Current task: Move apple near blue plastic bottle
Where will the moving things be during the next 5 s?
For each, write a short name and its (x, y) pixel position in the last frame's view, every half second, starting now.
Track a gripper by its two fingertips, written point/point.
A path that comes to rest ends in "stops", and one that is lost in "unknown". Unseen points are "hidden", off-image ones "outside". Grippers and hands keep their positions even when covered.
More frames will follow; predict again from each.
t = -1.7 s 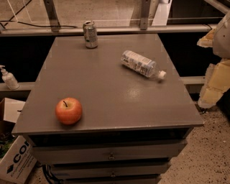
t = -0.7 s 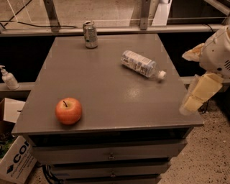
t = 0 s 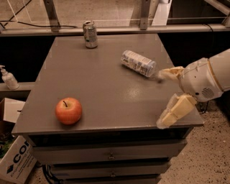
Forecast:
red apple: (69, 111) (69, 111) (69, 111) (69, 111) (69, 111) (69, 111) (69, 111) (69, 111) (69, 111) (65, 115) (65, 116)
robot gripper: (159, 74)/(160, 126) (155, 77)/(156, 131) (150, 81)/(152, 135) (142, 82)/(140, 138) (124, 85)/(115, 140) (114, 84)/(102, 137) (103, 84)/(89, 134) (94, 84)/(77, 134) (85, 87)/(66, 139) (71, 97)/(57, 130) (68, 101)/(56, 127)

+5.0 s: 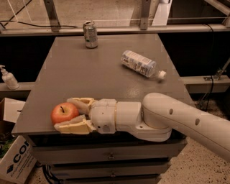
red apple: (65, 116) (79, 111) (96, 104) (114, 96) (133, 88) (140, 80) (148, 74) (151, 73) (146, 72) (145, 71) (147, 70)
robot gripper: (68, 101)/(56, 127) (81, 97)/(69, 121) (99, 90)/(86, 113) (118, 83)/(105, 104) (137, 76)/(124, 96) (145, 67)/(130, 86) (153, 63)/(138, 80) (155, 62)/(141, 78) (150, 61)/(136, 78) (149, 60)/(135, 76) (152, 59)/(137, 74)

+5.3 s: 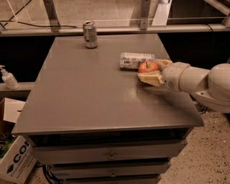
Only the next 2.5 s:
red apple: (148, 71) (151, 72) (153, 72) stops
robot gripper: (154, 61)/(139, 75) (157, 62)/(141, 76) (160, 63)/(143, 76) (166, 63)/(142, 80) (176, 61)/(139, 86) (183, 58)/(147, 85)

